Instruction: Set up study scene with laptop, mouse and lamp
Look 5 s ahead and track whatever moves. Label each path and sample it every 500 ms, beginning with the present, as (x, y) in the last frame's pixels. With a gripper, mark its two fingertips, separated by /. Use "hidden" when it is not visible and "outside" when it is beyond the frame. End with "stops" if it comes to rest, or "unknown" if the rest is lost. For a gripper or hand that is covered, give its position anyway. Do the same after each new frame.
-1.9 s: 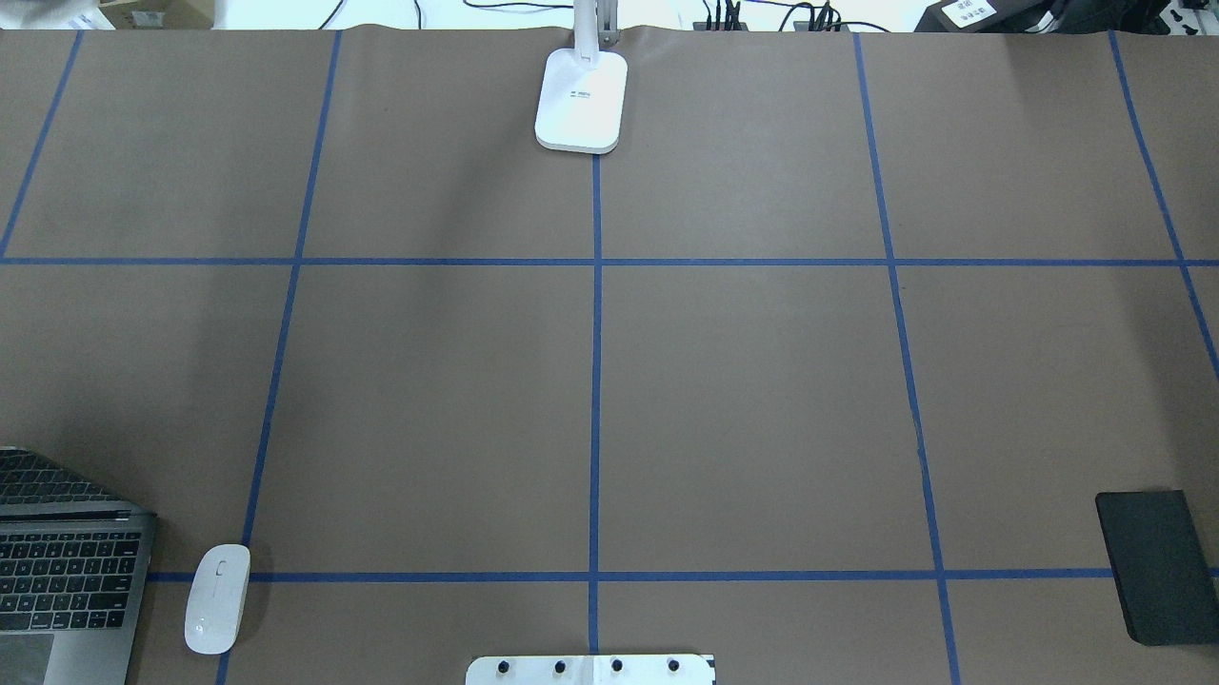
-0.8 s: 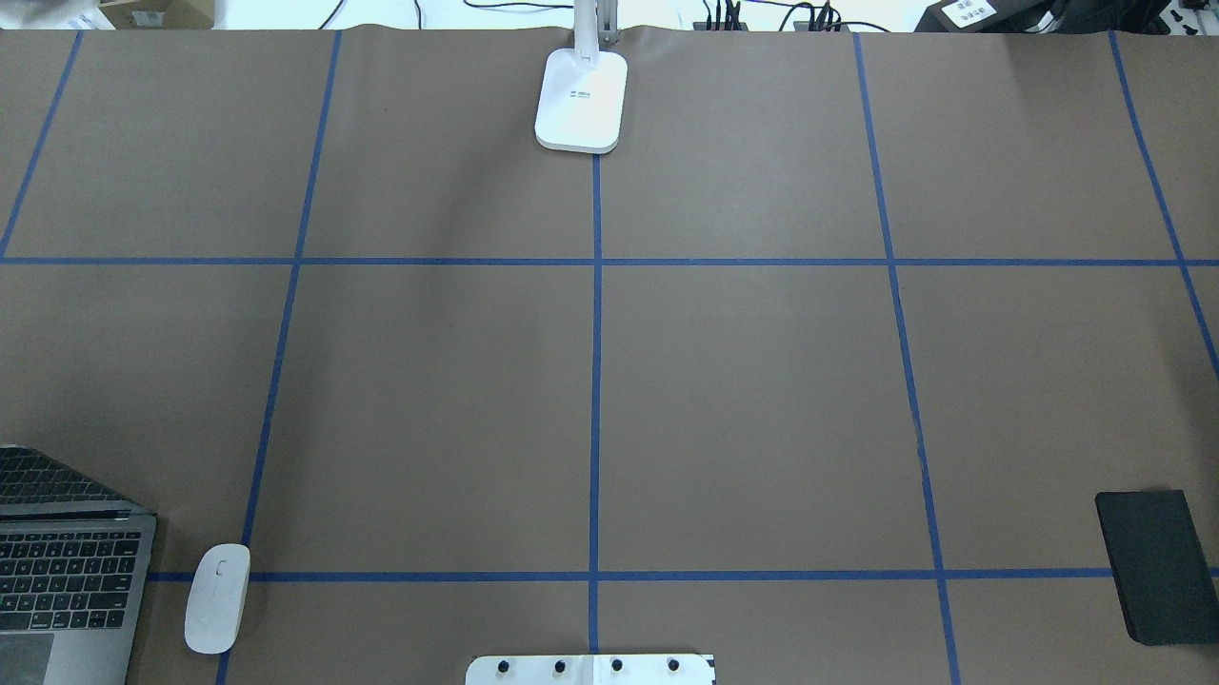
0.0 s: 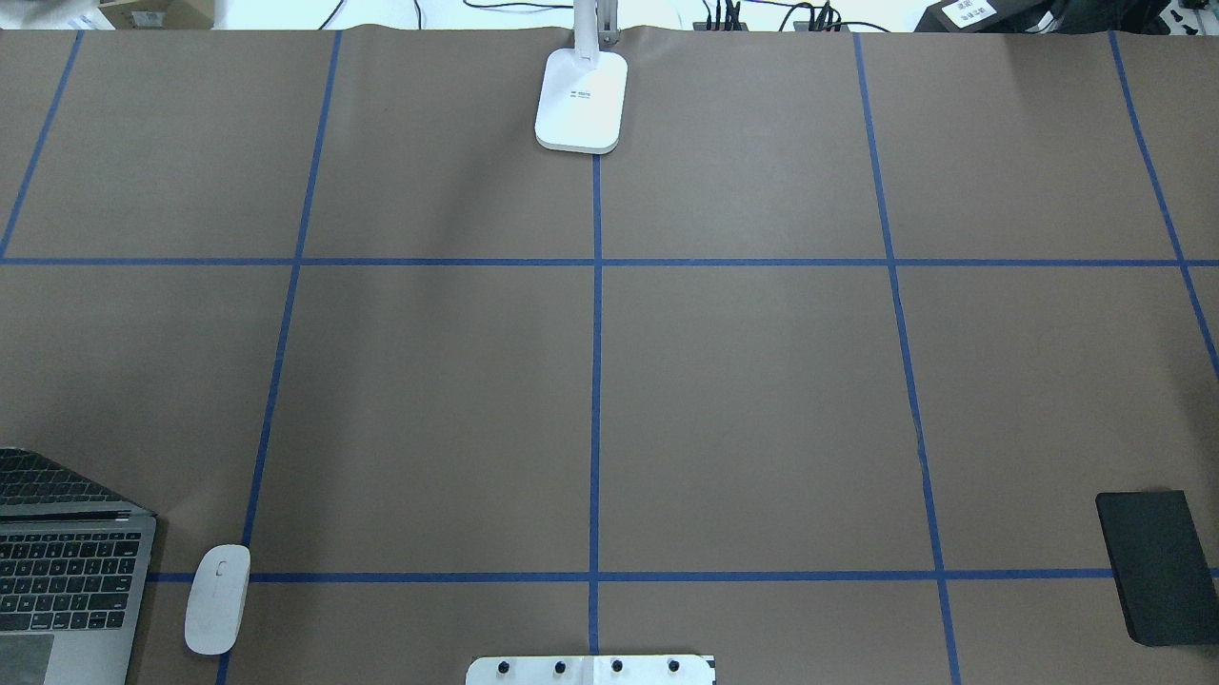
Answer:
grey open laptop: (57, 571) (57, 571) (57, 571) (57, 571) (57, 572) (49, 582) (54, 574) (89, 493) (133, 395) (180, 296) (247, 232)
robot's left gripper: outside outside outside outside outside outside outside outside (35, 242)/(39, 237) (85, 154)/(88, 149) (170, 93)/(173, 88)

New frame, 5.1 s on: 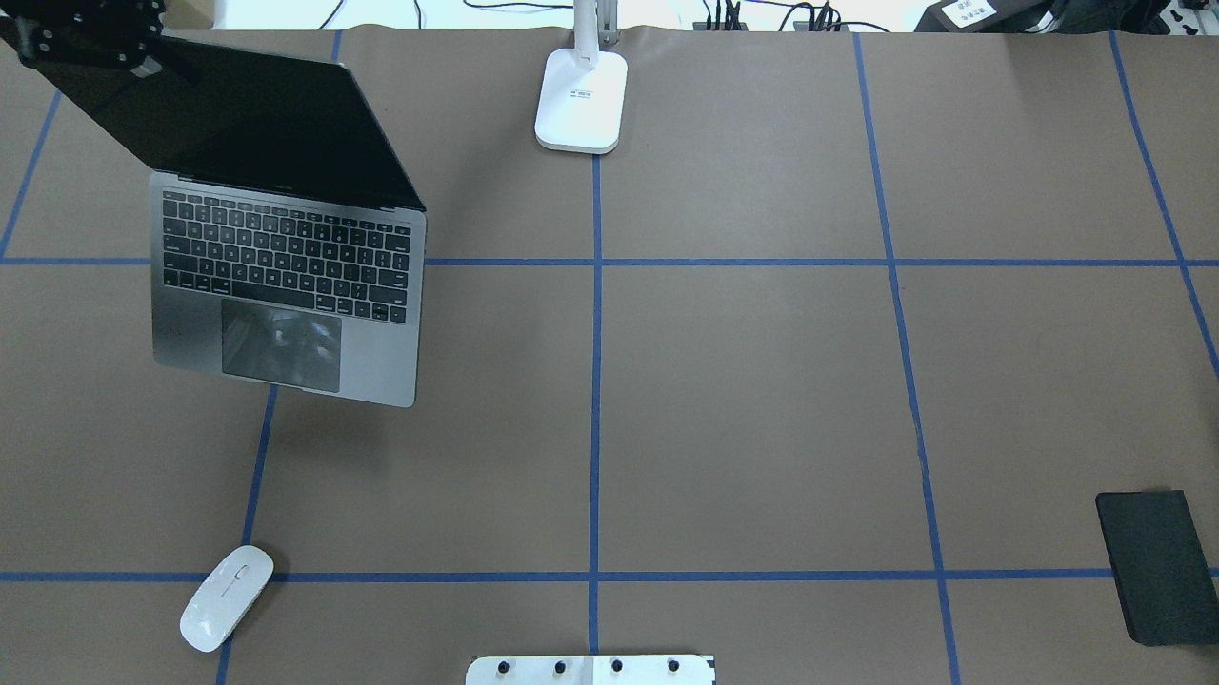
grey open laptop: (263, 219) (348, 210) (417, 203) (447, 196) (469, 202) (481, 205) stops
robot's left gripper: (196, 87)/(199, 82) (315, 93)/(317, 88) (402, 101)/(402, 97) (432, 102)/(432, 98) (466, 117)/(466, 113) (477, 130)/(478, 125) (461, 146)/(468, 110) (359, 146)/(384, 68) (183, 109)/(219, 30) (42, 141)/(88, 78) outside/(47, 124)

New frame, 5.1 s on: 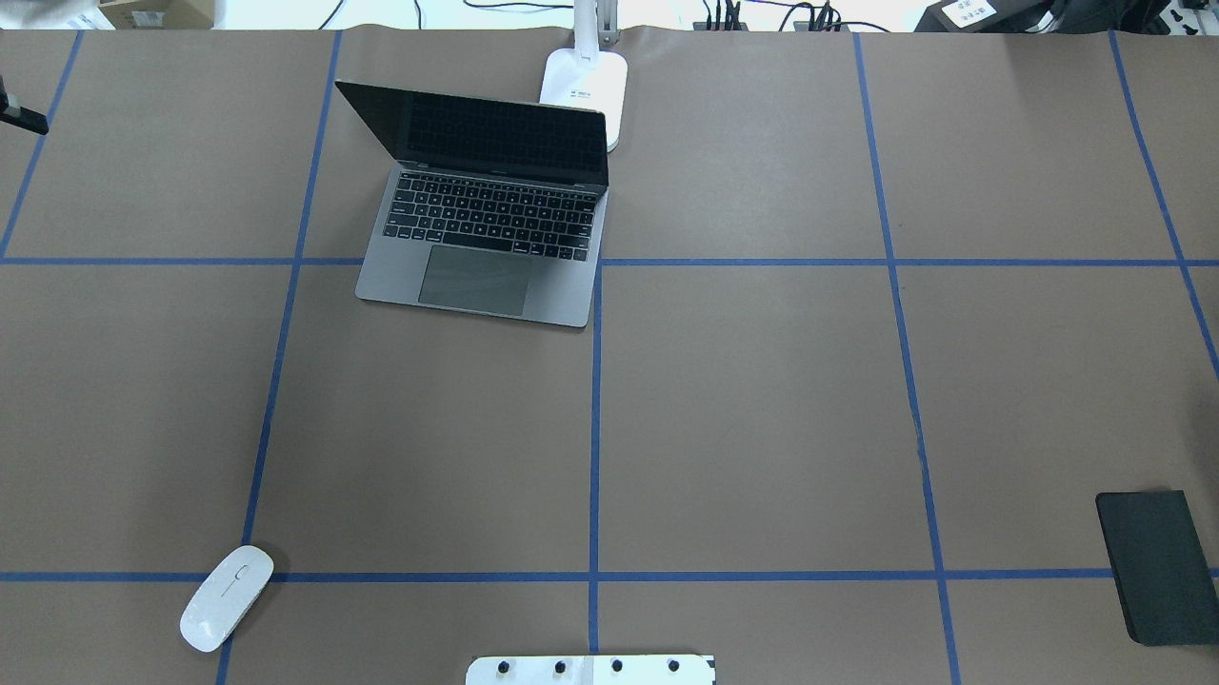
black mouse pad: (1160, 567) (1160, 567) (1160, 567) (1160, 567) (1158, 568) (1145, 568) (1121, 546) (1077, 487) (999, 406) (920, 325) (842, 288)
robot's left gripper: outside/(44, 130) outside/(15, 172) outside outside stops
robot's right gripper: outside outside (1209, 522)/outside (1168, 528)/(1212, 538) (1154, 535)/(1201, 543) (1150, 537)/(1174, 542) (1148, 526)/(1149, 526) (1125, 463)/(1126, 463) (1079, 353)/(1081, 353) (965, 275)/(966, 275) (865, 244)/(867, 245)

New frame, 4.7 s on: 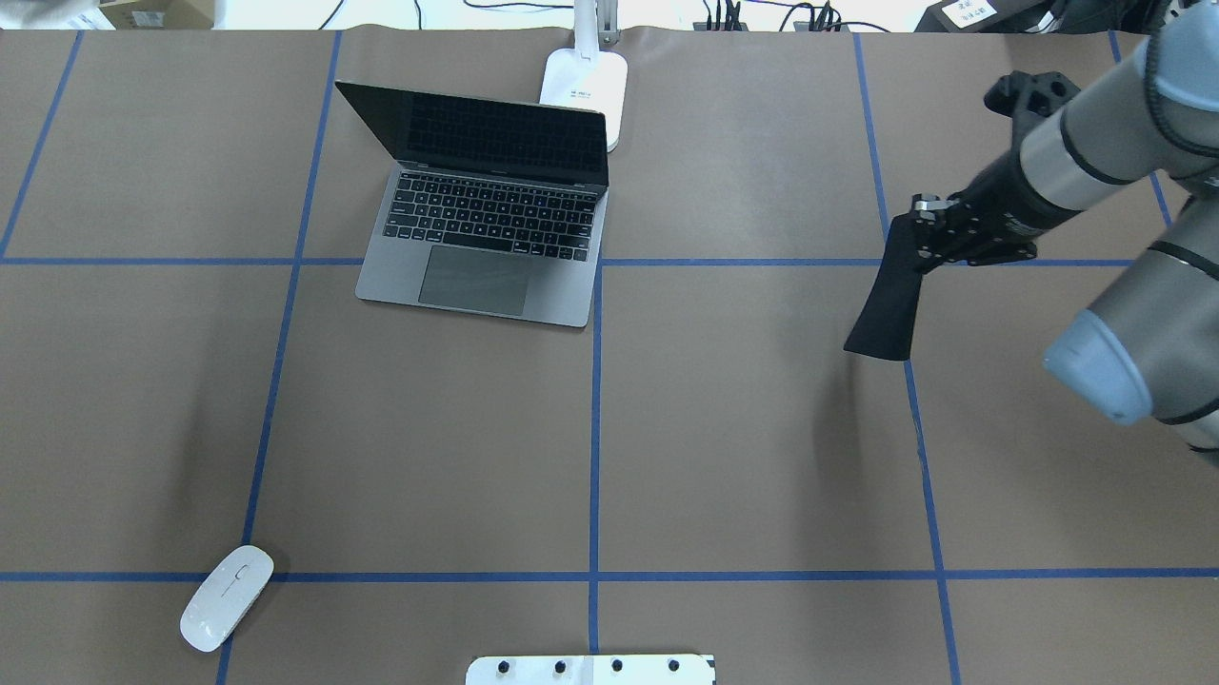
black mouse pad: (888, 291) (810, 285) (749, 274) (718, 273) (705, 293) stops
robot's left gripper: outside outside outside outside outside outside/(30, 234) (99, 341)/(154, 321) (137, 391)/(192, 378) (89, 369)/(146, 351) (73, 343)/(135, 329) (103, 364)/(165, 359)
robot's right gripper: (921, 264)/(922, 264) (828, 240)/(830, 240) (770, 223)/(772, 224) (752, 206)/(766, 209) (740, 198)/(816, 214) (798, 248)/(877, 253) (900, 320)/(977, 307) (979, 346)/(1054, 323) (995, 348)/(1070, 324) stops

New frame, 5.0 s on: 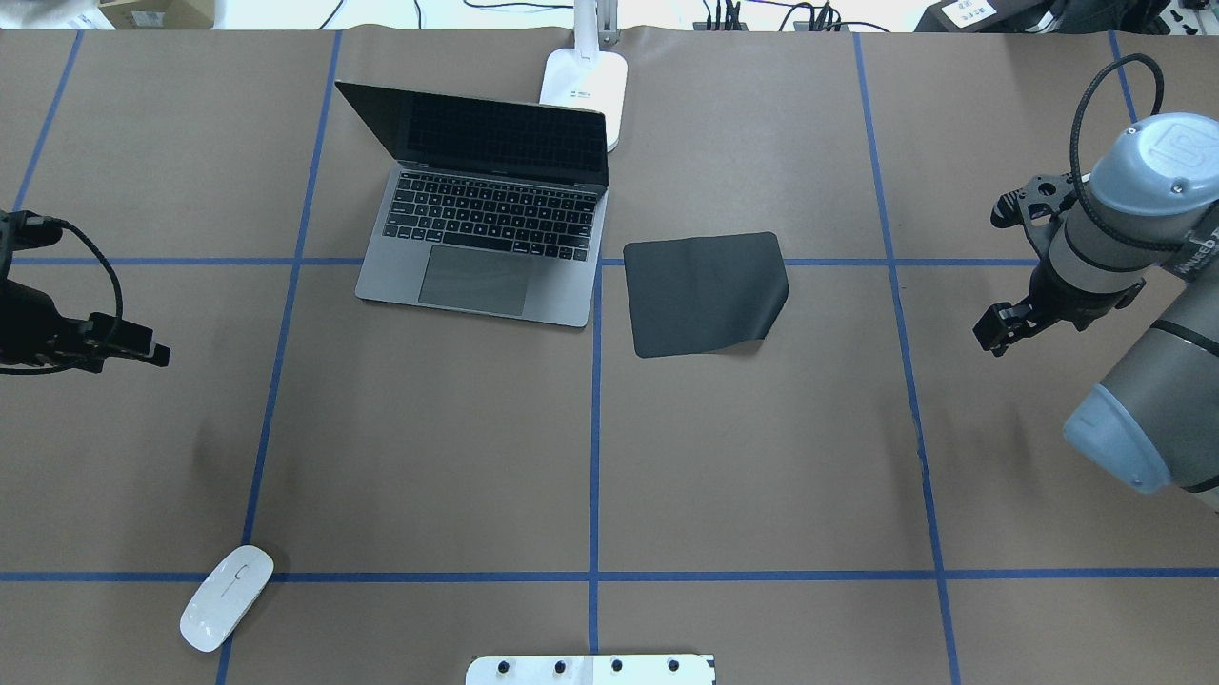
white computer mouse: (227, 597) (227, 597) (227, 597) (227, 597) (227, 597) (227, 597) (227, 597) (227, 597) (227, 598) (229, 598) (259, 574)
robot's left gripper: (101, 363)/(164, 358) (108, 371)/(178, 364) (146, 398)/(214, 405) (144, 415)/(204, 445) (146, 445)/(206, 482) (182, 513)/(246, 547) (172, 551)/(237, 587) (180, 591)/(246, 627) (185, 593)/(249, 629) (203, 595)/(248, 620) (226, 580)/(269, 603)
robot's right gripper: (998, 347)/(1073, 323) (1006, 349)/(1079, 323) (1073, 348)/(1143, 317) (1119, 341)/(1186, 308) (1155, 345)/(1214, 309) (1190, 343)/outside stops

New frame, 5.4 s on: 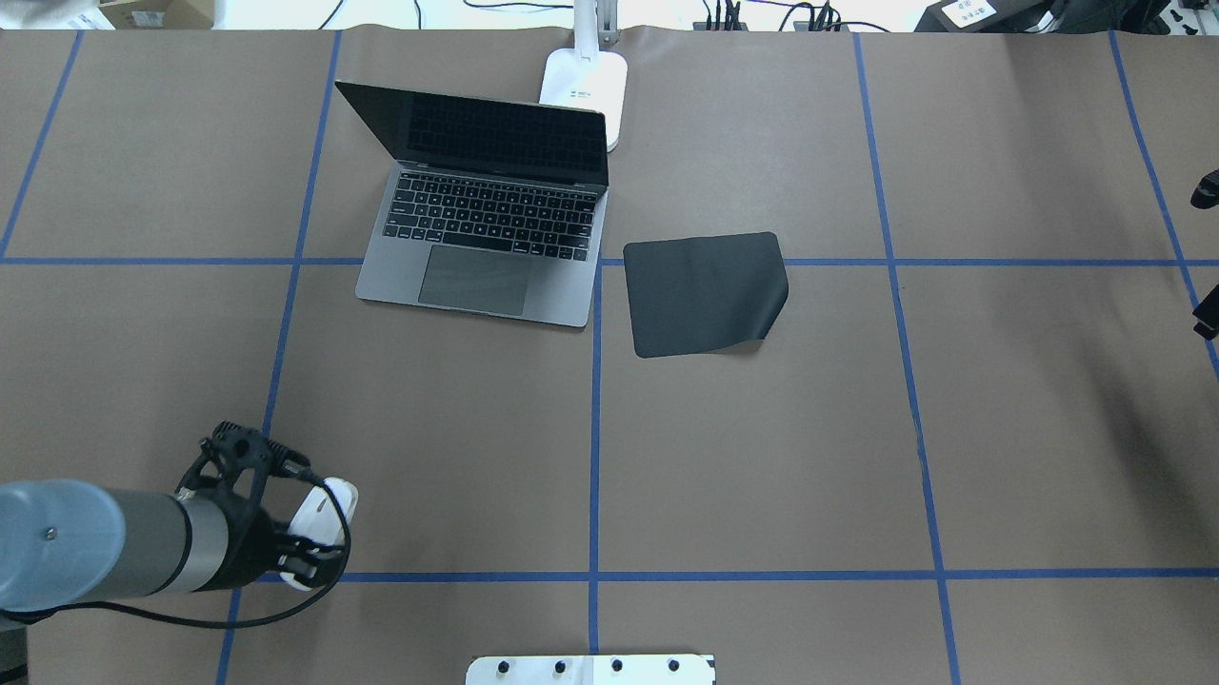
white computer mouse: (318, 533) (406, 462) (502, 422) (594, 385) (632, 346) (670, 308) (695, 284) stops
robot's left gripper: (295, 535)/(338, 556) (381, 462)/(428, 478) (475, 429)/(525, 438) (574, 388)/(624, 391) (650, 327)/(697, 324) (669, 291)/(715, 285) (651, 275)/(721, 268) (517, 282)/(591, 285) (340, 249)/(416, 260) (133, 185)/(212, 204) outside
robot's right gripper: (1204, 332)/outside outside outside outside outside outside outside outside outside outside outside

